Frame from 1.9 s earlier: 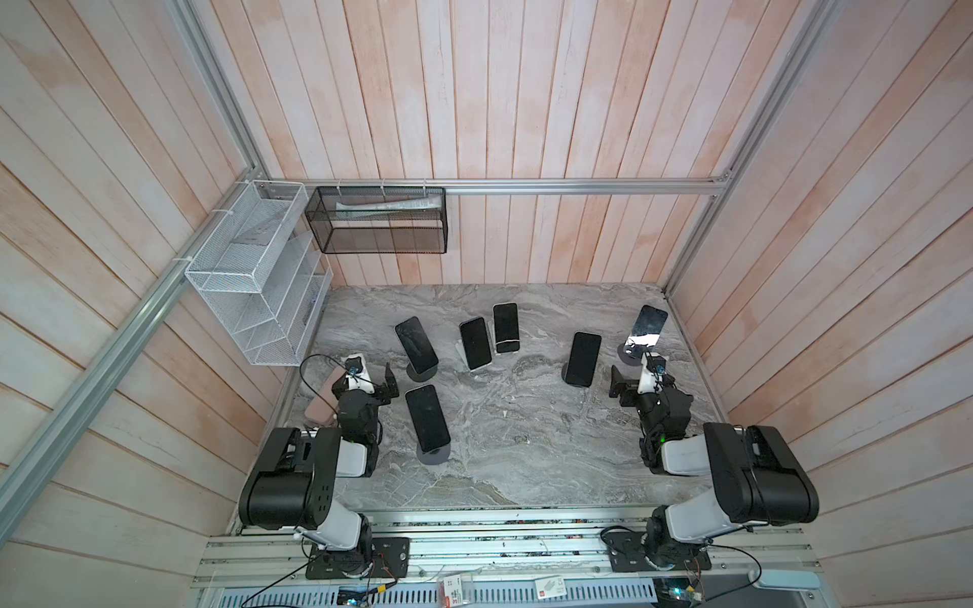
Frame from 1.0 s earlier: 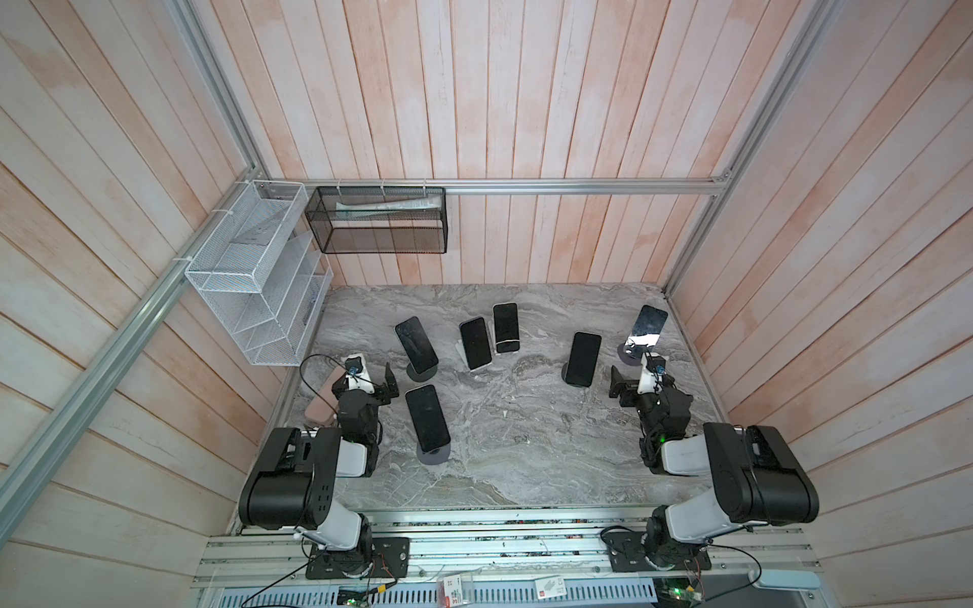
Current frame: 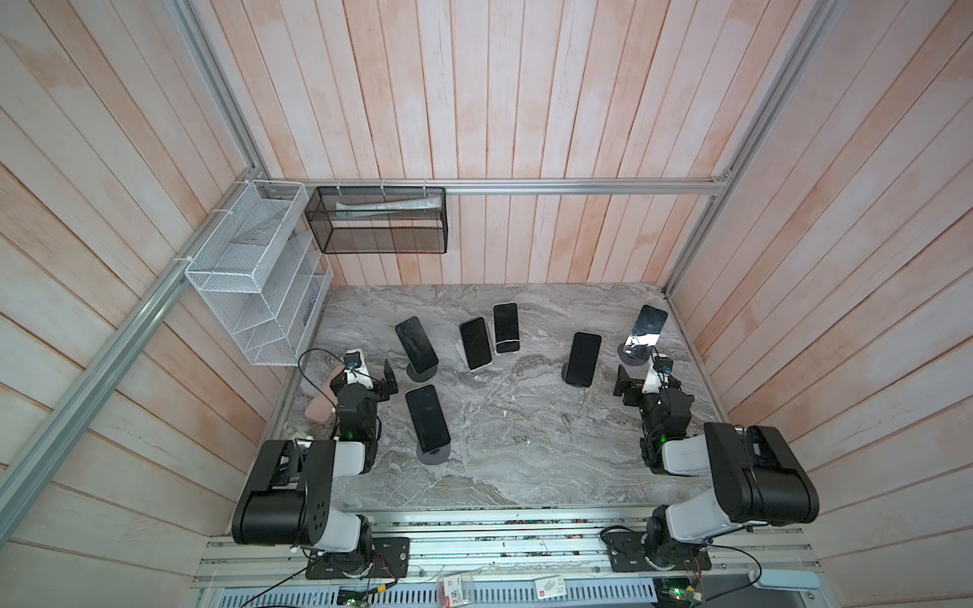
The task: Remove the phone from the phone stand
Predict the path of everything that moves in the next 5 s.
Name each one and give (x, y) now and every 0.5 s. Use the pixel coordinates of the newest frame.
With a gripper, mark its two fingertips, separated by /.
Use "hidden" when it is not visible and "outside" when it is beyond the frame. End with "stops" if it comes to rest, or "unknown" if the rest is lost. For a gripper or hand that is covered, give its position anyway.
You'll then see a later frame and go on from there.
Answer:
robot's left gripper: (348, 367)/(386, 361) (322, 326)/(361, 307) (347, 336)/(372, 316) (361, 350)/(386, 328) (370, 389)/(395, 366) (378, 410)/(402, 385) (377, 415)/(401, 392) (378, 421)/(401, 395) (359, 430)/(386, 399) (339, 424)/(368, 391) (334, 422)/(363, 390)
robot's right gripper: (621, 367)/(657, 370) (659, 311)/(695, 329) (657, 323)/(678, 341) (561, 355)/(585, 361) (534, 364)/(562, 366) (554, 376)/(584, 380) (532, 386)/(563, 387) (472, 392)/(509, 384) (415, 390)/(454, 378) (398, 384)/(438, 372) (397, 390)/(435, 377)

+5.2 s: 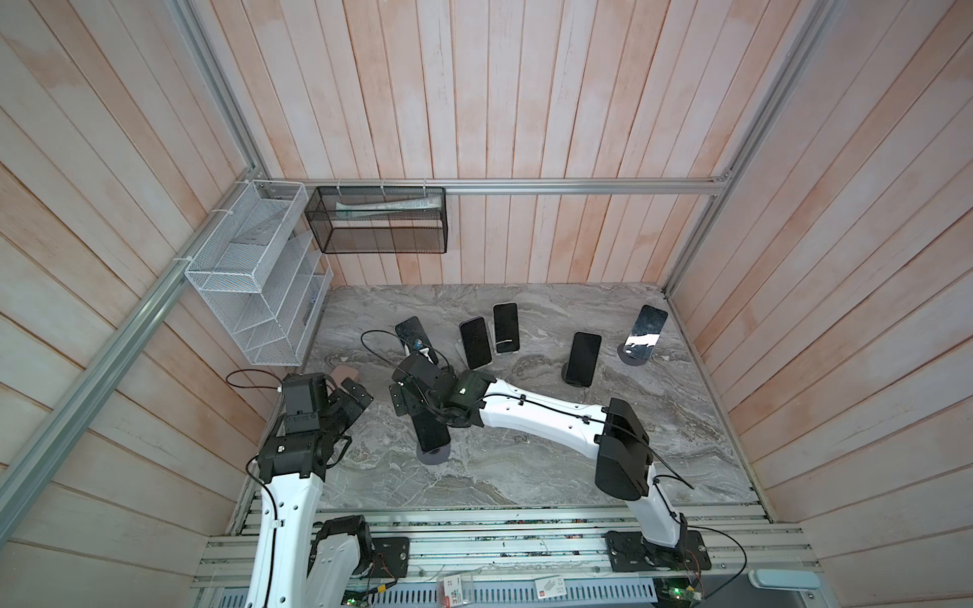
black smartphone: (427, 418) (427, 418) (427, 418) (427, 418) (427, 418) (427, 418) (427, 418) (428, 421) (456, 410) (489, 401) (511, 413)
robot's left gripper: (334, 421)/(363, 389) (339, 415)/(367, 383) (342, 413)/(369, 382) (343, 414)/(370, 383) (343, 414)/(370, 383) (345, 414)/(372, 383) (346, 414)/(372, 383) (348, 413)/(374, 383) (349, 397)/(376, 369) (392, 378)/(412, 368) (417, 385)/(438, 374)
robot's right gripper: (396, 392)/(434, 378) (395, 397)/(433, 383) (395, 399)/(432, 386) (396, 400)/(433, 387) (400, 399)/(436, 387) (402, 400)/(434, 389) (404, 402)/(433, 392) (404, 404)/(433, 392) (408, 393)/(438, 381) (479, 377)/(509, 371) (498, 389)/(525, 388)

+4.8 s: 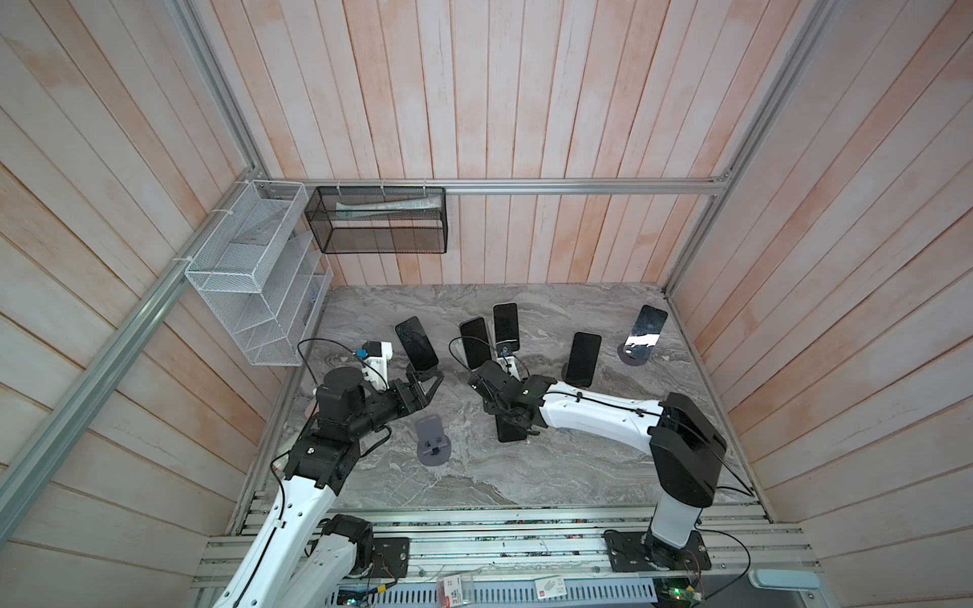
purple-grey phone stand: (432, 441) (432, 441) (432, 441) (432, 441) (432, 441) (432, 441) (440, 438) (480, 423) (520, 408) (597, 404) (654, 396)
robot's left gripper: (421, 384)/(442, 375) (404, 382)/(427, 370) (401, 385)/(426, 371) (400, 387)/(425, 373) (372, 406)/(402, 384) (351, 420)/(382, 393) (350, 418)/(382, 392) (357, 411)/(389, 386) (376, 399)/(406, 378) (408, 384)/(432, 371) (417, 380)/(441, 365)
robot's right gripper: (492, 390)/(520, 387) (499, 391)/(525, 390) (496, 397)/(522, 396) (493, 397)/(521, 395) (463, 390)/(500, 379) (409, 426)/(444, 407) (419, 428)/(443, 417) (431, 410)/(455, 402) (487, 388)/(511, 383) (599, 383)/(624, 389) (675, 381)/(696, 396)

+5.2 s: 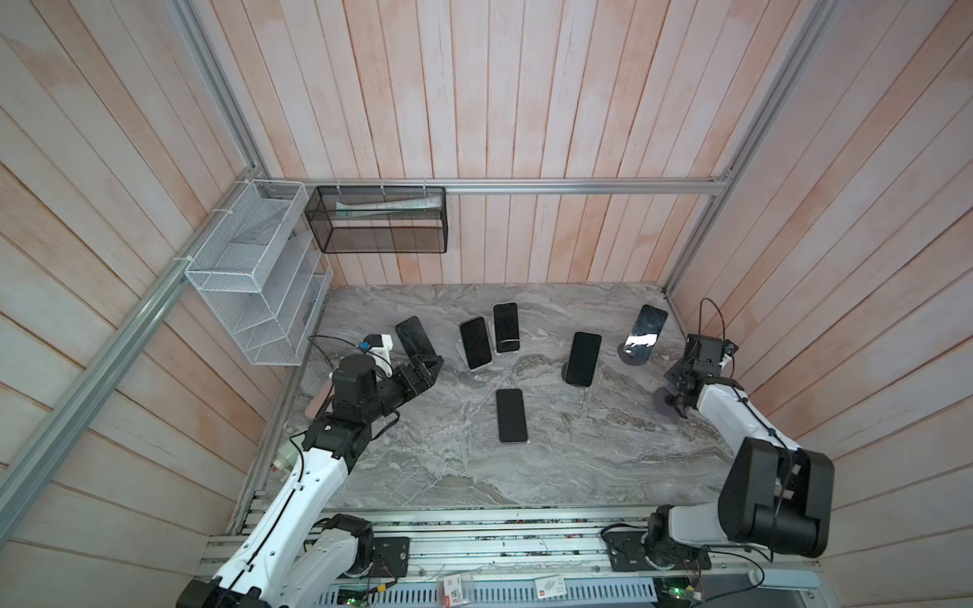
robot's left gripper: (419, 376)/(442, 360) (420, 371)/(443, 354) (420, 378)/(445, 361) (415, 408)/(441, 389) (410, 417)/(436, 394) (411, 415)/(436, 392) (412, 449)/(436, 426) (414, 447)/(437, 422) (417, 443)/(440, 418) stops
robot's right gripper: (682, 373)/(701, 388) (674, 356)/(696, 373) (680, 336)/(712, 358) (609, 355)/(638, 365) (601, 360)/(634, 369) (580, 335)/(617, 344) (577, 329)/(614, 337) (572, 328)/(608, 335) stops

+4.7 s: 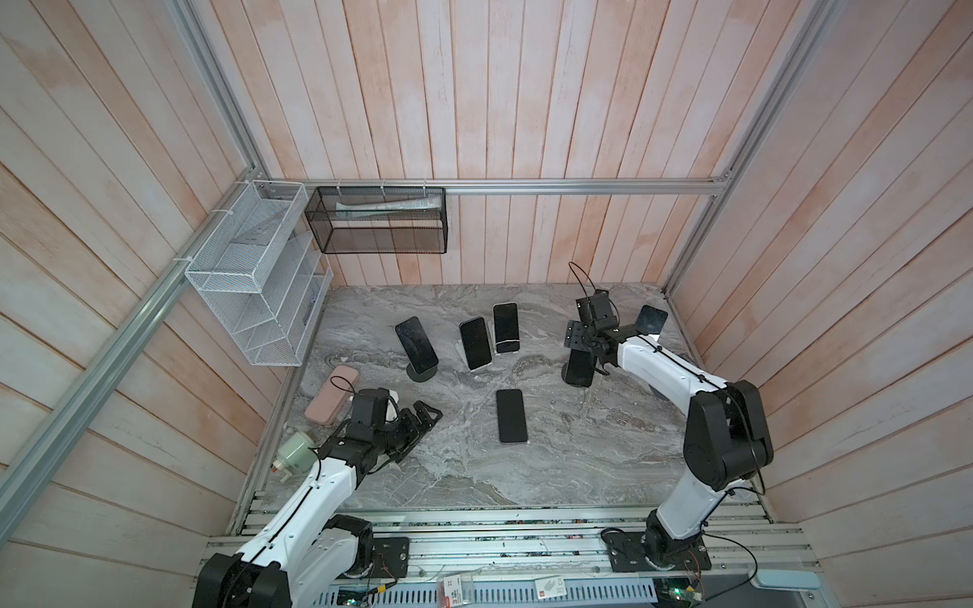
black smartphone: (582, 359) (582, 359) (585, 358) (588, 354) (576, 369) (561, 390) (552, 404) (548, 413) stops
robot's left gripper: (419, 438)/(441, 414) (420, 438)/(442, 414) (419, 436)/(441, 412) (419, 430)/(442, 407) (417, 423)/(440, 401) (409, 421)/(433, 399) stops
robot's right gripper: (573, 333)/(602, 338) (573, 336)/(602, 341) (574, 340)/(600, 345) (577, 333)/(605, 337) (567, 334)/(596, 336) (544, 367)/(572, 366) (534, 390)/(560, 388) (531, 393)/(556, 392) (531, 397)/(556, 397) (528, 396)/(555, 397) (527, 388)/(558, 388)

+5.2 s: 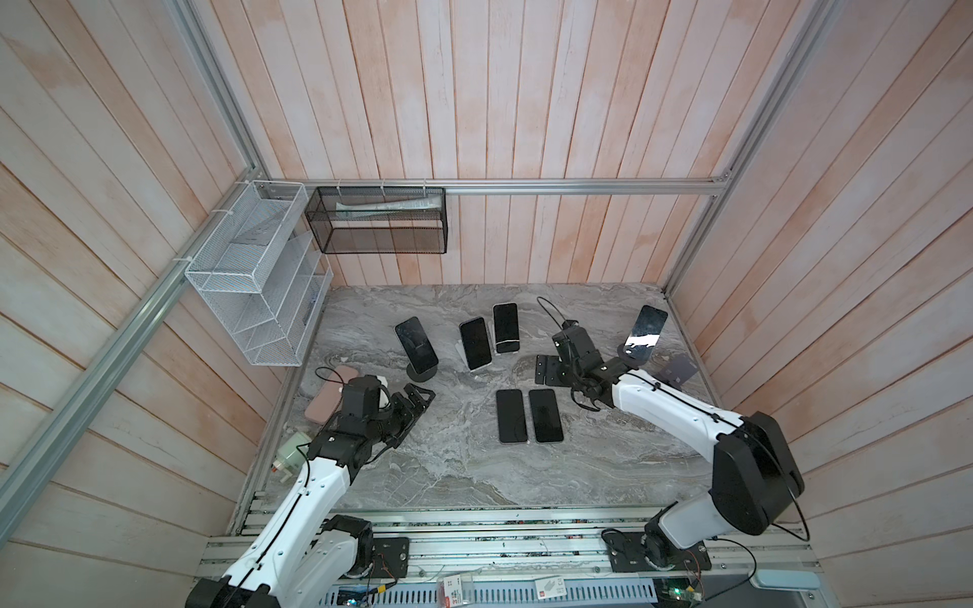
dark grey phone stand: hidden (578, 369) (580, 371) (584, 362) (572, 329) stops
robot's left gripper: (414, 421)/(434, 394) (436, 417)/(456, 394) (448, 409)/(466, 388) (442, 421)/(459, 401) (445, 429)/(465, 409) (453, 417)/(475, 400) (448, 408)/(472, 392) (449, 423)/(470, 403) (457, 417)/(479, 399) stops
robot's right gripper: (538, 366)/(572, 369) (561, 349)/(595, 353) (572, 364)/(597, 369) (581, 362)/(601, 366) (563, 320)/(582, 322) (555, 328)/(580, 329) (584, 314)/(615, 320) (638, 314)/(674, 327) (652, 287)/(690, 302) (647, 296)/(682, 309) (639, 302)/(673, 314)

